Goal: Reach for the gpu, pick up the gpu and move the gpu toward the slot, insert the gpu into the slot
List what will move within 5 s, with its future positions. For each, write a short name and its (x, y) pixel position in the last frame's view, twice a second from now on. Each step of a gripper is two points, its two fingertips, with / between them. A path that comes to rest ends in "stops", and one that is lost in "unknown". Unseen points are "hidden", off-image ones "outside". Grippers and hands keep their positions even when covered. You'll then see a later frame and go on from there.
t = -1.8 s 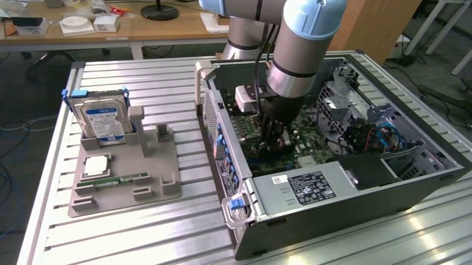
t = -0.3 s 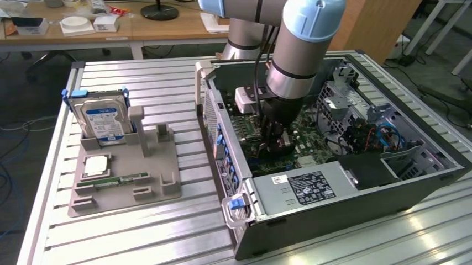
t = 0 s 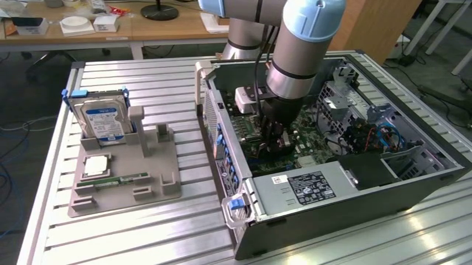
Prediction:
gripper: (263, 148)/(266, 154) (263, 148)/(266, 154) (262, 148)/(265, 154) (262, 148)/(265, 154) (262, 149)/(265, 155) (262, 149)/(264, 156) (262, 149)/(264, 156) (262, 149)/(264, 155) (262, 144)/(266, 153) (265, 137)/(269, 145) (266, 137)/(268, 143)

